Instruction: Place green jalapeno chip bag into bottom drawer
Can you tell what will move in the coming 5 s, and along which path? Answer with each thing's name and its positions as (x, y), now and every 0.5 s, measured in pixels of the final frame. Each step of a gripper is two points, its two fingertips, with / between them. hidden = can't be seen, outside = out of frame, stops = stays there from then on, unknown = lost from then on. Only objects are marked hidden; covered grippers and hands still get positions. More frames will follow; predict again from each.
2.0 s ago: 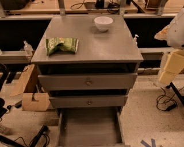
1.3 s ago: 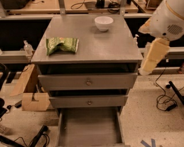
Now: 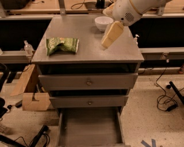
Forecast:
green jalapeno chip bag: (62, 45) (62, 45) (62, 45) (62, 45) (62, 45) (62, 45) (61, 46) (58, 45) (57, 45) (57, 45) (59, 44)
robot gripper: (103, 49)/(101, 46) (86, 43)/(84, 40) (72, 42)/(71, 38) (71, 43)/(70, 39) (67, 47)/(66, 41) (64, 50)/(64, 44) (61, 52)/(60, 45) (59, 50)/(59, 45) (58, 49)/(58, 46) (58, 49)/(58, 46) (60, 47)/(60, 44)

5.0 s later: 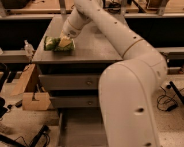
green jalapeno chip bag: (59, 44) (65, 37) (71, 33) (78, 50) (91, 78) (95, 91) (98, 94) (106, 109) (106, 117) (104, 124) (102, 126)
robot gripper: (60, 47)/(60, 44) (65, 39)/(65, 36) (70, 35)/(70, 32) (78, 52)/(79, 49) (92, 78)/(92, 76) (94, 91)/(95, 89) (97, 94)/(97, 92) (105, 110)/(106, 108) (106, 119)/(106, 116) (103, 125)/(104, 123) (102, 127)/(102, 125)

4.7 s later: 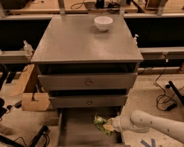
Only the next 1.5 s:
robot gripper: (102, 126)/(103, 124) (101, 128)/(102, 125) (100, 129)/(101, 125) (100, 129)/(101, 124)

